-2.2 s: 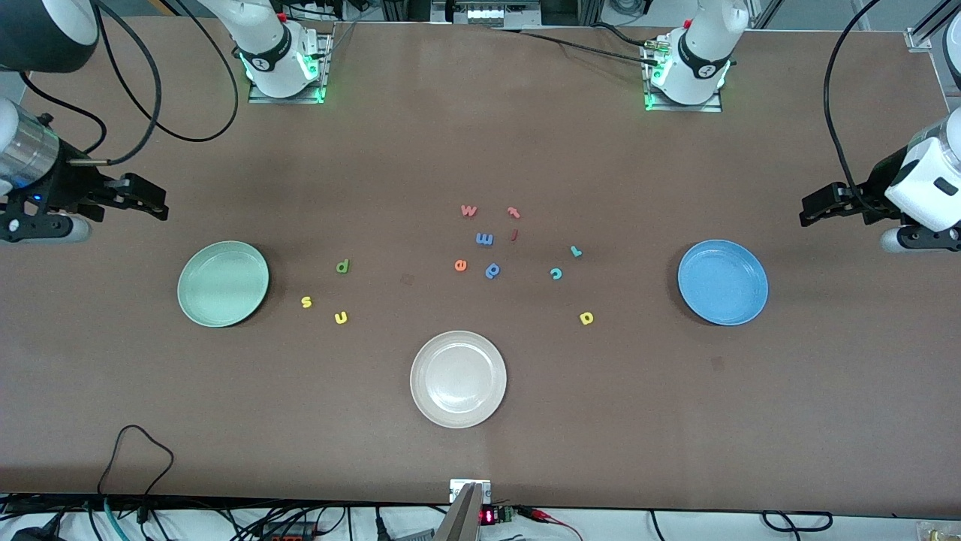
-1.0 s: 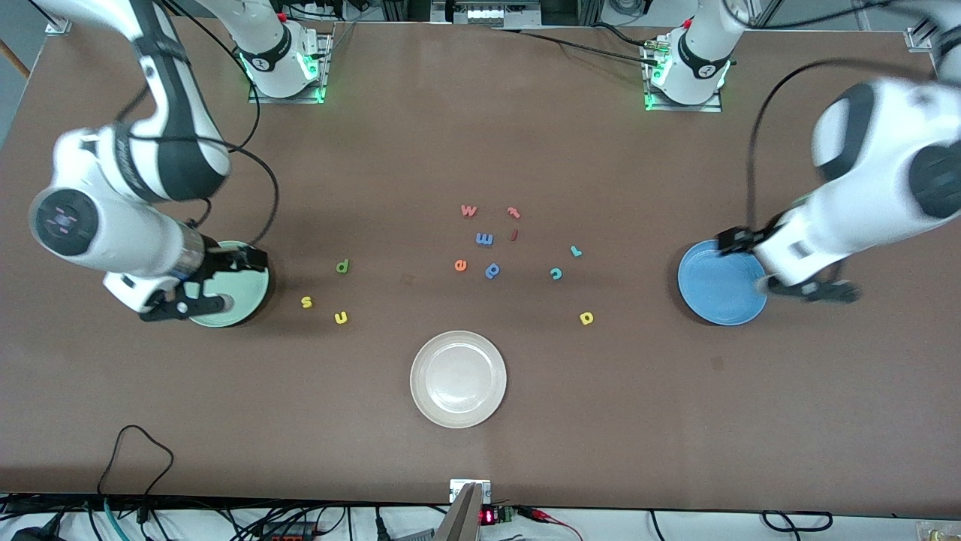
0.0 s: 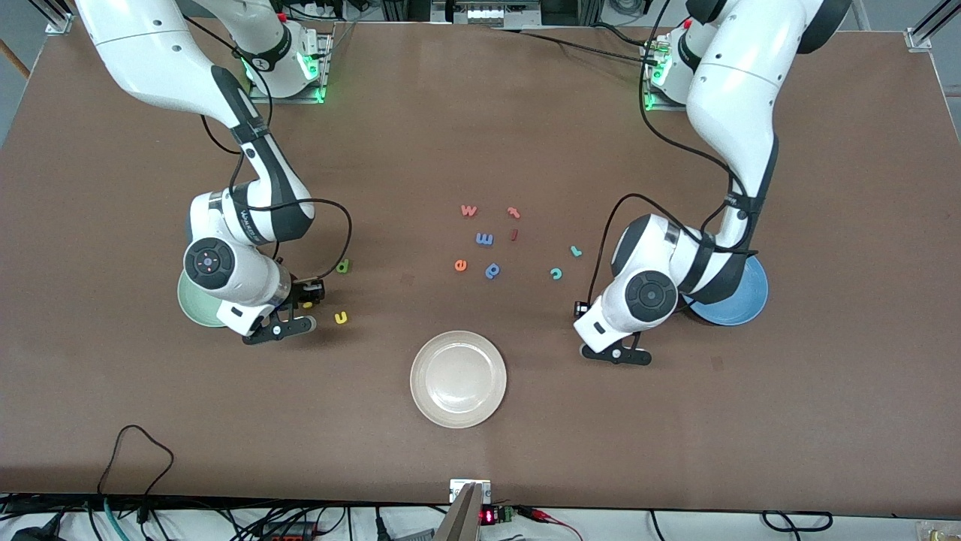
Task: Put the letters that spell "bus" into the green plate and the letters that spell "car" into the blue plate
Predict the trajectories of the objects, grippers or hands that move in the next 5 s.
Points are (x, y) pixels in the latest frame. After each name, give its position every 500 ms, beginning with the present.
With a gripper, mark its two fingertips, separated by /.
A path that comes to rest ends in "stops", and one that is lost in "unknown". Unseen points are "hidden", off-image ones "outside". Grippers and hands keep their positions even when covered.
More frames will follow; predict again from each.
yellow letter s: (306, 302) (306, 302) (306, 302) (306, 302) (306, 302) hidden hidden hidden hidden (236, 275) (236, 275)
robot's left gripper: (586, 315)/(617, 318) (576, 317)/(604, 320) (575, 316)/(601, 318) (579, 319)/(595, 320) (588, 322)/(601, 323) (689, 307)/(702, 308) (703, 283)/(715, 285) (697, 278)/(715, 280) (643, 270)/(682, 279) (560, 265)/(586, 273) (550, 263)/(571, 271)
robot's right gripper: (296, 305)/(316, 300) (296, 304)/(316, 298) (298, 302)/(318, 296) (299, 303)/(318, 298) (301, 307)/(318, 302) (303, 307)/(311, 304) (283, 308)/(293, 306) (208, 289)/(219, 287) (222, 295)/(259, 286) (301, 299)/(325, 292) (329, 314)/(349, 307)

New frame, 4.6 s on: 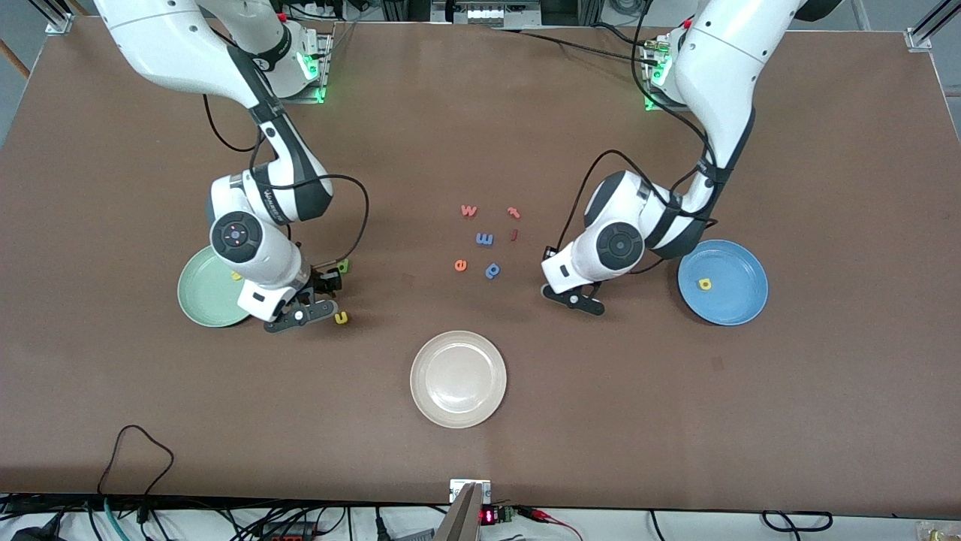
yellow letter u: (341, 317) hidden hidden hidden hidden hidden hidden hidden hidden (224, 278) (224, 278)
robot's left gripper: (553, 264)/(578, 272) (549, 263)/(569, 270) (548, 267)/(567, 274) (553, 269)/(565, 274) (557, 273)/(568, 277) (690, 283)/(702, 285) (728, 273)/(739, 274) (707, 270)/(735, 274) (610, 249)/(634, 258) (575, 253)/(597, 253) (566, 252)/(585, 250)
robot's right gripper: (308, 302)/(332, 295) (333, 315)/(353, 308) (333, 320)/(353, 313) (330, 320)/(350, 313) (333, 321)/(346, 316) (330, 322)/(340, 319) (267, 297)/(278, 294) (213, 271)/(232, 267) (246, 276)/(280, 271) (311, 273)/(336, 271) (331, 273)/(355, 272)

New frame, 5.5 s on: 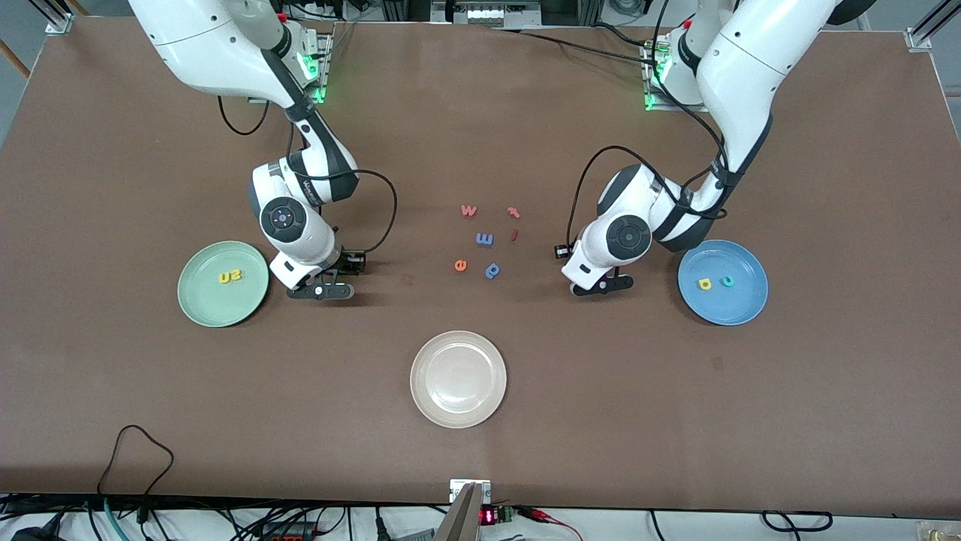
robot's left gripper: (569, 252)/(583, 249) (573, 252)/(579, 251) (610, 249)/(616, 248) (717, 266)/(723, 265) (734, 273)/(739, 273) (732, 267)/(737, 267) (720, 265)/(726, 266) (700, 269)/(716, 269) (715, 263)/(764, 265) (772, 271)/(827, 274) (810, 236)/(870, 237)
robot's right gripper: (331, 272)/(355, 272) (332, 271)/(354, 270) (335, 270)/(352, 270) (335, 271)/(346, 270) (219, 280)/(231, 278) (225, 277)/(237, 275) (216, 282)/(245, 277) (176, 282)/(222, 275) (117, 231)/(175, 222) (97, 213)/(158, 203) (116, 213)/(173, 205)

